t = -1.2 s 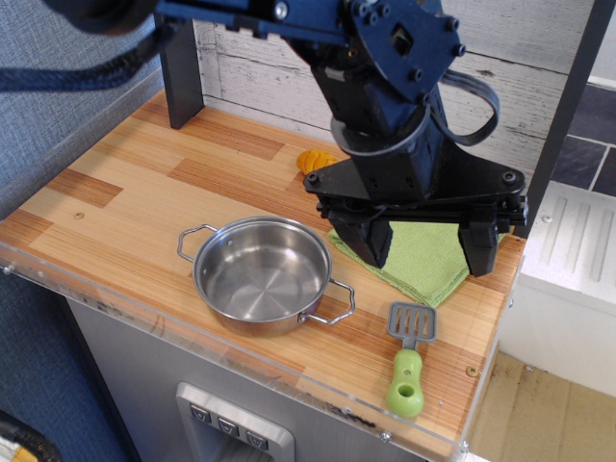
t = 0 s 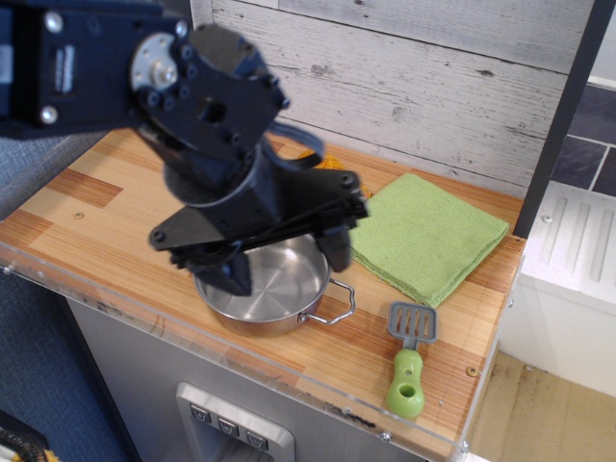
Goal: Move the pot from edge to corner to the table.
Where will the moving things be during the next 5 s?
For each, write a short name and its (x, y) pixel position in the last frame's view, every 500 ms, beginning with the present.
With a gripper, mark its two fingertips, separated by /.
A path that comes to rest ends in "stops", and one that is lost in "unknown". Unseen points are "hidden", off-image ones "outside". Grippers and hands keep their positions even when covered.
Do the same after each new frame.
silver pot with two handles: (263, 275) (263, 275) (263, 275) (266, 275) (282, 273) (300, 274) (318, 275) (291, 219) (261, 162) (233, 139) (222, 144)
black robot gripper: (244, 295)/(342, 270) (207, 298)/(292, 265) (181, 297)/(258, 261) (184, 296)/(257, 263) (217, 307)/(279, 282) (234, 304)/(274, 289) (251, 300)/(269, 295) (219, 247)/(238, 240) (192, 193)/(211, 184) (175, 169)/(192, 158) (171, 176)/(190, 164)

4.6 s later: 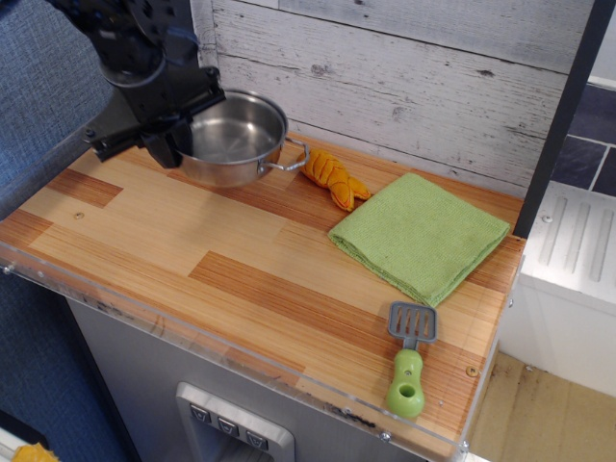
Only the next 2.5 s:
silver pot with two handles: (228, 139) (221, 146) (214, 153) stops
black robot gripper: (172, 167)/(189, 157) (171, 178)/(190, 166) (170, 189)/(192, 175) (160, 185)/(192, 165) (146, 171)/(192, 142) (134, 160)/(192, 124)

